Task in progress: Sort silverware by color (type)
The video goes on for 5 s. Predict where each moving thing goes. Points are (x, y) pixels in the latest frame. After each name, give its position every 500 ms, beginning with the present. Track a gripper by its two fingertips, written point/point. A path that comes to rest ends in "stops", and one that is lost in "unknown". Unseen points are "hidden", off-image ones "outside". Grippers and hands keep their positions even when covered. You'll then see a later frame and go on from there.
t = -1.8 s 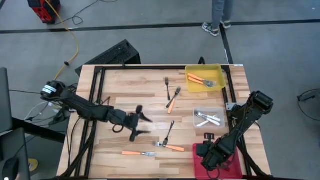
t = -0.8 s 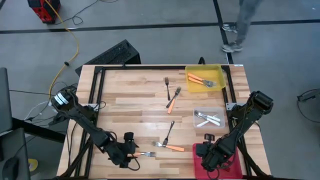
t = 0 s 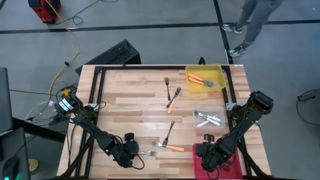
orange-handled fork: (139, 153) (137, 148) (138, 141) (144, 135) (152, 132) (154, 132) (153, 134) (152, 137) (154, 135) (153, 133) (156, 132)
robot's left gripper: (137, 150)/(137, 155) (137, 152)/(137, 153) (138, 142)/(138, 143) (143, 130)/(143, 131) (154, 131)/(154, 132) (157, 129)/(157, 130) (157, 131)/(156, 133) (154, 139)/(152, 140) (155, 137)/(154, 138) (156, 134)/(154, 135) (156, 134)/(155, 135)
robot's right gripper: (202, 157)/(203, 151) (202, 160)/(203, 154) (205, 160)/(205, 154) (198, 147)/(197, 141) (195, 121)/(195, 115) (193, 108)/(193, 102) (184, 110)/(184, 101) (169, 122)/(169, 112) (164, 136)/(162, 125) (165, 140)/(162, 129) (166, 141)/(163, 130)

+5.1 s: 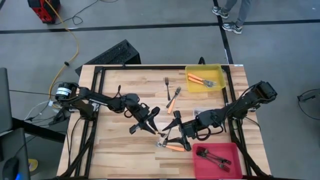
orange-handled fork: (157, 132) (158, 128) (158, 128) (159, 128) (159, 129) (164, 125) (174, 117) (185, 109) (194, 99) (199, 88) (204, 79)
robot's left gripper: (157, 132)/(156, 133) (159, 128)/(158, 129) (159, 128)/(158, 129) (158, 128)/(157, 129) (159, 127)/(155, 131) (159, 120)/(155, 125) (156, 113)/(155, 118) (145, 99)/(146, 104) (141, 95)/(142, 101) stops
robot's right gripper: (166, 142)/(163, 131) (166, 142)/(163, 131) (167, 143)/(163, 132) (163, 134)/(163, 134) (163, 135)/(163, 135) (166, 132)/(166, 132) (179, 128)/(179, 127) (184, 115)/(184, 115) (189, 89)/(189, 89) (200, 75)/(201, 75) (200, 75)/(200, 75)

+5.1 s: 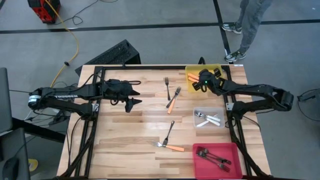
robot's left gripper: (140, 94)/(142, 100) (140, 94)/(141, 100) (139, 95)/(140, 101) (138, 94)/(140, 100) (138, 95)/(140, 101) (139, 96)/(141, 102) (143, 96)/(144, 102) (147, 103)/(147, 109) (162, 109)/(164, 116) (167, 104)/(168, 111) (168, 104)/(169, 110)
robot's right gripper: (200, 75)/(201, 74) (199, 75)/(200, 74) (198, 75)/(199, 75) (198, 77)/(199, 76) (194, 78)/(199, 76) (192, 81)/(195, 77) (189, 107)/(189, 102) (183, 124)/(182, 117) (180, 126)/(180, 120) (182, 130)/(181, 123) (182, 129)/(181, 123)

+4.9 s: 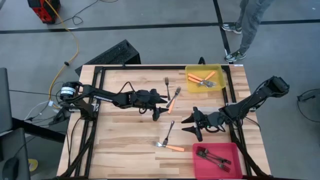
orange-handled fork: (174, 100) (174, 100) (174, 100) (174, 100) (174, 100) (174, 100) (173, 102) (173, 104) (173, 106) (166, 111) (151, 110)
robot's left gripper: (167, 103)/(169, 109) (168, 103)/(169, 110) (163, 91)/(166, 97) (162, 96)/(165, 103) (167, 97)/(171, 102) (169, 98)/(173, 103) (170, 100)/(174, 105) (170, 103)/(172, 105) (168, 106)/(169, 107) (162, 111)/(163, 112) (149, 110)/(149, 111)

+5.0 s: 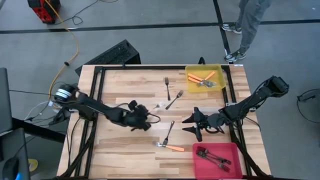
orange-handled fork: (151, 110) (150, 107) (155, 106) (159, 108) (161, 111) (161, 110) (161, 110) (161, 110) (165, 105) (173, 96) (184, 86)
robot's left gripper: (149, 110)/(149, 111) (146, 111)/(147, 112) (152, 105)/(152, 107) (156, 111)/(156, 112) (158, 113)/(158, 115) (158, 112)/(158, 114) (158, 112)/(158, 114) (159, 110)/(159, 118) (158, 106)/(159, 117) (148, 98)/(150, 108) (143, 91)/(145, 100)
robot's right gripper: (182, 129)/(182, 123) (181, 127)/(181, 121) (180, 124)/(180, 118) (172, 120)/(172, 112) (158, 114)/(160, 104) (155, 114)/(156, 104) (154, 111)/(154, 109) (155, 109)/(155, 107) (158, 105)/(158, 104) (172, 93)/(172, 91) (181, 84)/(182, 83)

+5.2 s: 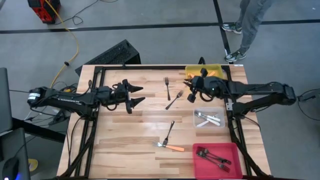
orange-handled fork: (189, 82) (193, 80) (196, 79) hidden hidden hidden hidden (206, 84) stops
robot's left gripper: (143, 89)/(145, 98) (144, 89)/(145, 97) (141, 89)/(142, 98) (140, 88)/(142, 96) (140, 87)/(142, 96) (140, 88)/(142, 96) (139, 86)/(142, 94) (139, 86)/(142, 94) (139, 87)/(142, 95) (141, 93)/(141, 101) (146, 95)/(148, 104)
robot's right gripper: (183, 82)/(184, 81) (187, 80)/(187, 79) (191, 81)/(192, 79) (198, 75)/(199, 74) (208, 72)/(209, 71) (208, 73)/(209, 72) (210, 76)/(210, 74) (207, 81)/(208, 78) (203, 81)/(206, 75) (196, 80)/(199, 73) (203, 93)/(203, 86)

